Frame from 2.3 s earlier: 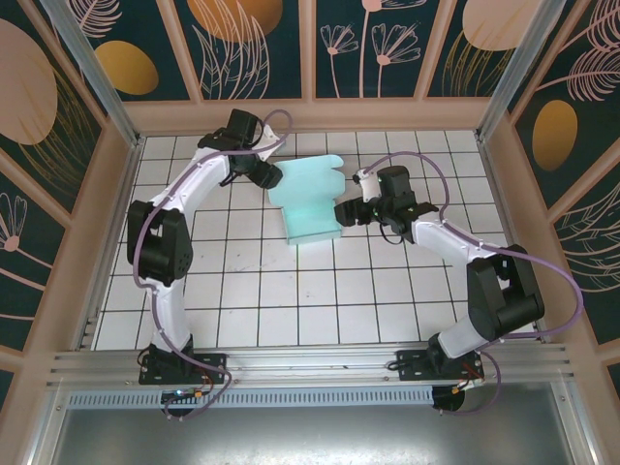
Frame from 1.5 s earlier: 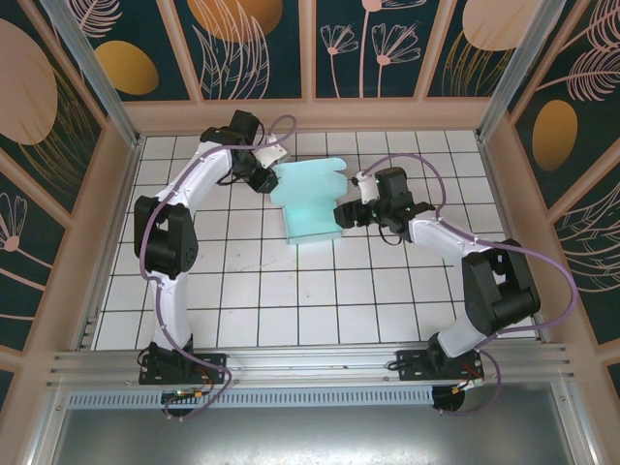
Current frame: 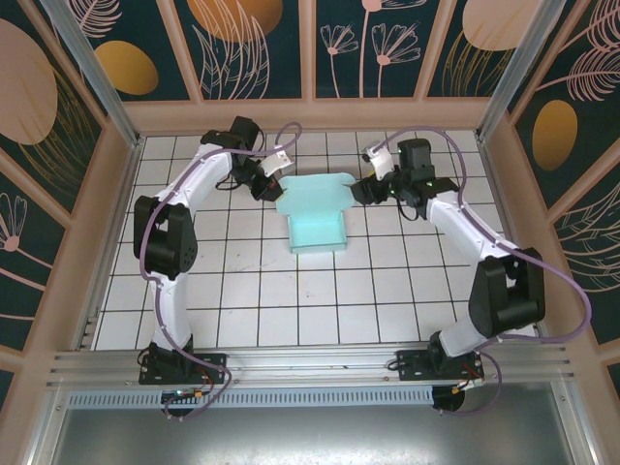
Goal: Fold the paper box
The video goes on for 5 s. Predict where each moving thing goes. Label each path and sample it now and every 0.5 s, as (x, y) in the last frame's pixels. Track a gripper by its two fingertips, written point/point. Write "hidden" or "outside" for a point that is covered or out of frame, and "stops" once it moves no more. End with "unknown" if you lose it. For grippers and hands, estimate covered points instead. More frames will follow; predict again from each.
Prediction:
light turquoise paper box: (316, 211) (317, 214) (316, 215) (315, 213) (317, 200) (319, 188) (323, 187) (323, 193) stops
robot's left gripper: (281, 196)/(281, 197) (281, 199)/(281, 199) (281, 199)/(281, 199) (280, 199)/(280, 199) (286, 185)/(286, 185) (289, 173)/(289, 173) (294, 169)/(294, 169) (298, 177)/(298, 177) (298, 178)/(298, 178) (298, 179)/(298, 179) (296, 184)/(296, 184)
robot's right gripper: (353, 188)/(368, 177) (346, 204)/(353, 195) (345, 203)/(348, 198) (346, 203)/(346, 202) (349, 186)/(350, 186) (348, 176)/(349, 176) (350, 174)/(350, 174) (352, 184)/(352, 184) (352, 186)/(352, 186) (351, 189)/(351, 189) (348, 193)/(348, 194)

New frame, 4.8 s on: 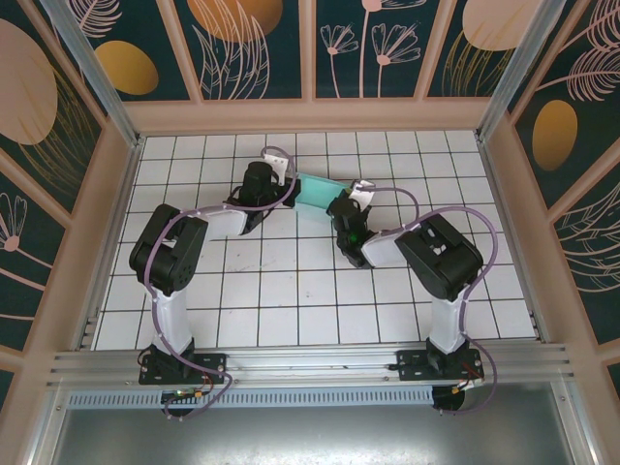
light turquoise paper box: (321, 196) (321, 197) (318, 192) (316, 201) (316, 208) (316, 209) (315, 209) (317, 210) (321, 213) stops
robot's left gripper: (297, 181)/(297, 181) (294, 184)/(294, 184) (290, 183)/(290, 183) (288, 186)/(288, 186) (290, 193)/(290, 193) (277, 205)/(292, 209) (264, 199)/(292, 208) (275, 195)/(291, 194) (293, 218)/(301, 217) (287, 220)/(300, 218) (292, 218)/(298, 217)
robot's right gripper: (350, 191)/(350, 191) (345, 199)/(353, 201) (340, 203)/(367, 208) (348, 186)/(374, 191) (338, 182)/(357, 193) (336, 196)/(355, 208) (336, 199)/(355, 209) (336, 205)/(352, 211) (335, 198)/(349, 201) (343, 199)/(359, 203) (342, 203)/(355, 206)

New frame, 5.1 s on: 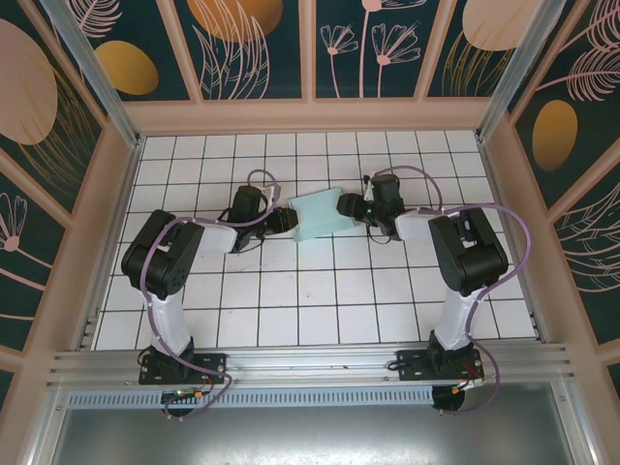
light turquoise paper box: (321, 214) (316, 220) (314, 221) (312, 225) (314, 220) (326, 203) (333, 201) (330, 209) stops
robot's left gripper: (292, 219)/(297, 217) (286, 220)/(289, 219) (286, 220)/(288, 219) (283, 221)/(286, 219) (262, 204)/(286, 208) (269, 191)/(297, 214) (289, 205)/(302, 227) (294, 201)/(306, 221) (297, 206)/(304, 218) stops
robot's right gripper: (341, 203)/(356, 207) (344, 198)/(358, 205) (336, 207)/(346, 217) (329, 211)/(335, 218) (332, 208)/(336, 215) (349, 190)/(353, 196) (355, 187)/(358, 193) (350, 195)/(352, 202) (347, 199)/(348, 207) (347, 199)/(349, 207) (357, 190)/(363, 203)

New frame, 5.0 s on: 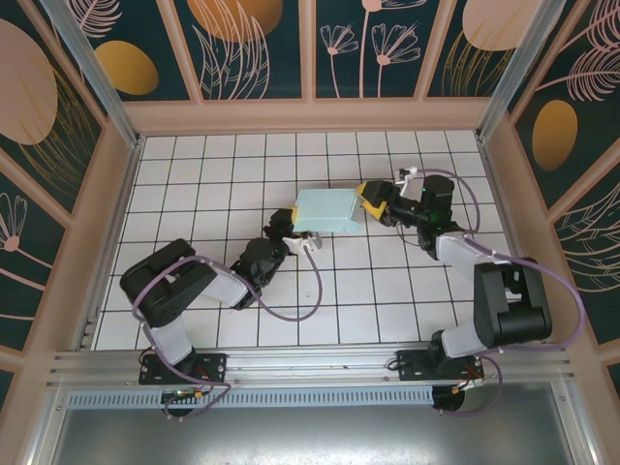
light turquoise paper box: (326, 211) (321, 225) (315, 238) (310, 252) (310, 252) (310, 252) (311, 251) (313, 247) stops
robot's left gripper: (296, 209)/(302, 218) (303, 226)/(308, 239) (285, 239)/(290, 252) (277, 257)/(281, 269) (277, 257)/(282, 269) (278, 256)/(282, 269) (278, 256)/(283, 268) (280, 254)/(286, 265) stops
robot's right gripper: (357, 190)/(364, 203) (382, 187)/(402, 188) (347, 217)/(367, 201) (338, 224)/(345, 214) (334, 231)/(340, 222) (335, 232)/(339, 226) stops

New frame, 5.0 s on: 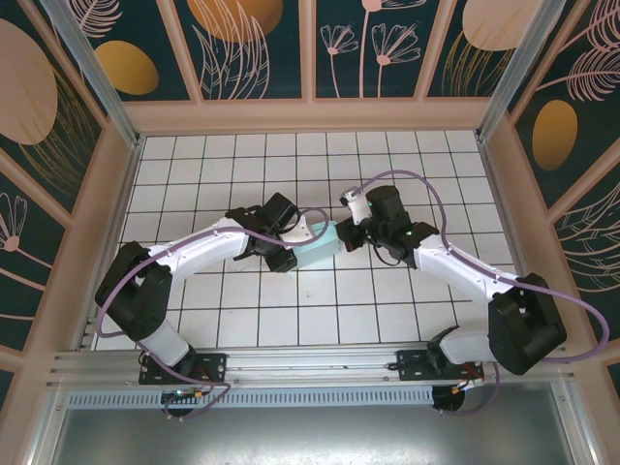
robot's left gripper: (282, 251)/(289, 262) (281, 245)/(291, 261) (275, 222)/(296, 245) (271, 234)/(288, 243) (272, 251)/(280, 255) (274, 252)/(274, 253) (278, 243)/(278, 243) (277, 239)/(277, 239) (279, 233)/(279, 233) (278, 240)/(278, 240) (279, 242)/(279, 242)

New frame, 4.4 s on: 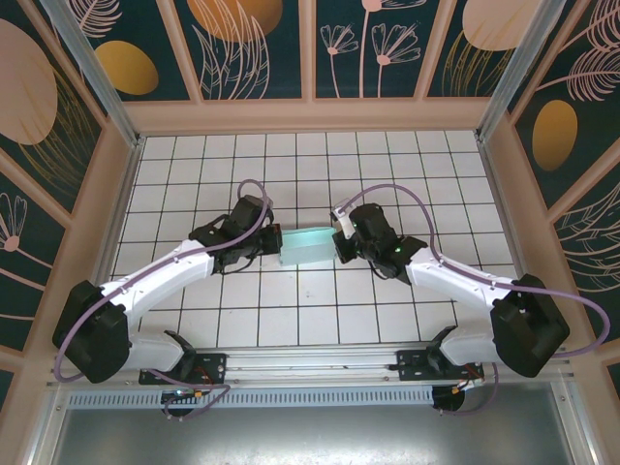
robot's left gripper: (278, 239)/(278, 239) (279, 242)/(279, 242) (281, 242)/(281, 242) (286, 242)/(286, 242) (285, 244)/(294, 244) (280, 242)/(306, 240) (277, 240)/(292, 235) (284, 242)/(291, 240) (286, 240)/(292, 238) stops
robot's right gripper: (337, 235)/(337, 235) (337, 237)/(337, 237) (333, 243)/(341, 238) (326, 220)/(349, 213) (323, 227)/(344, 226) (322, 225)/(343, 225) (323, 225)/(343, 225) (324, 229)/(343, 228) (320, 231)/(343, 230) (335, 228)/(345, 228) (339, 238)/(354, 240)

